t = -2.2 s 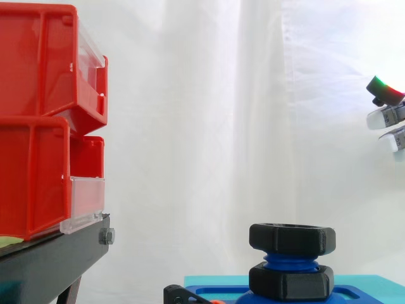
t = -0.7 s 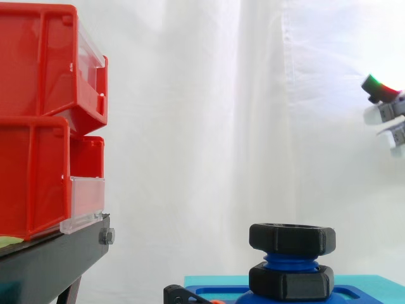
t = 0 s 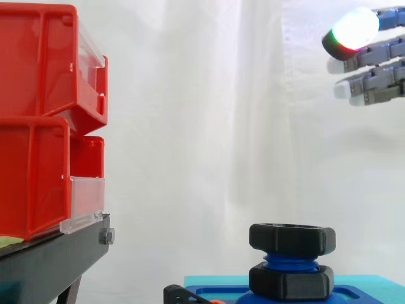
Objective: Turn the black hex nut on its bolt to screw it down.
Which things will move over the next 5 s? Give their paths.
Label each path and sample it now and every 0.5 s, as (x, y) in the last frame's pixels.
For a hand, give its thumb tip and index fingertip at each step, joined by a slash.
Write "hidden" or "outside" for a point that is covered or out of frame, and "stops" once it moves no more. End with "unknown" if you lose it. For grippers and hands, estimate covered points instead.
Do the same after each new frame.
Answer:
robot hand with glowing fingertips: (404, 19)/(342, 39) (396, 8)/(296, 70) (385, 26)/(271, 87) (377, 57)/(251, 112) (370, 99)/(235, 134) (345, 162)/(206, 173) (332, 176)/(205, 190) (331, 196)/(212, 209) (329, 216)/(219, 227) (329, 219)/(229, 236) (329, 217)/(240, 242)

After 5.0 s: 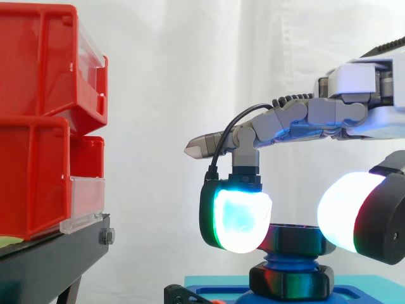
robot hand with glowing fingertips: (329, 217)/(240, 242) (324, 199)/(238, 240) (318, 172)/(238, 236) (316, 170)/(247, 232) (305, 161)/(238, 223) (285, 147)/(210, 215) (301, 165)/(224, 239) (308, 171)/(228, 247) (308, 175)/(234, 250) (308, 180)/(235, 250) (307, 185)/(235, 249)

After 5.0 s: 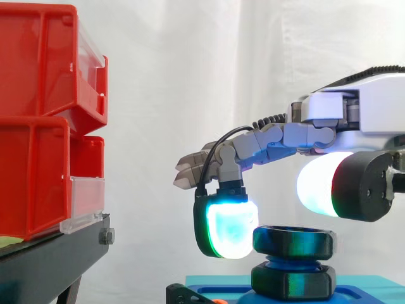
robot hand with glowing fingertips: (307, 185)/(235, 249) (297, 166)/(224, 232) (286, 146)/(213, 215) (281, 133)/(205, 205) (295, 141)/(211, 221) (309, 149)/(217, 237) (307, 163)/(221, 250) (301, 179)/(225, 262) (297, 185)/(228, 267) (294, 185)/(231, 267) (292, 187)/(231, 263)

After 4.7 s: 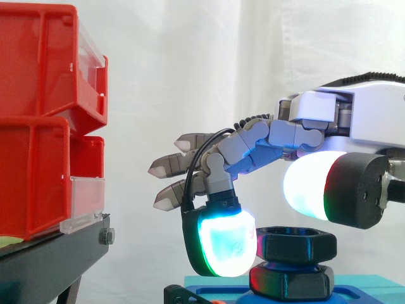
robot hand with glowing fingertips: (293, 185)/(232, 266) (291, 189)/(230, 260) (294, 176)/(233, 250) (299, 161)/(226, 240) (305, 147)/(219, 231) (315, 144)/(215, 236) (323, 165)/(240, 251) (318, 174)/(244, 257) (308, 176)/(232, 251) (308, 179)/(241, 244) (302, 146)/(232, 215)

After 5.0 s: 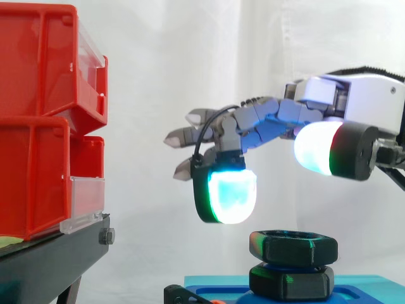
robot hand with glowing fingertips: (302, 146)/(232, 215) (306, 142)/(221, 201) (301, 247)/(207, 220) (313, 199)/(203, 225) (319, 204)/(209, 238) (327, 239)/(209, 239) (333, 206)/(210, 231) (339, 200)/(214, 233) (341, 210)/(226, 241) (340, 218)/(236, 247) (337, 214)/(238, 249)

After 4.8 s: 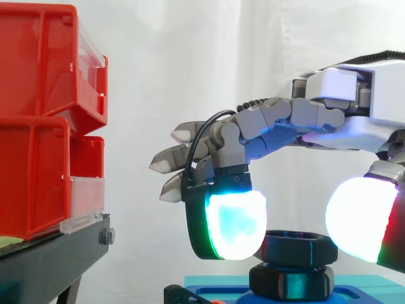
robot hand with glowing fingertips: (337, 220)/(238, 250) (336, 205)/(237, 247) (336, 189)/(236, 245) (335, 186)/(234, 242) (337, 189)/(239, 239) (340, 173)/(248, 223) (336, 135)/(239, 193) (332, 138)/(226, 208) (333, 179)/(223, 255) (327, 184)/(222, 254) (322, 189)/(220, 254)

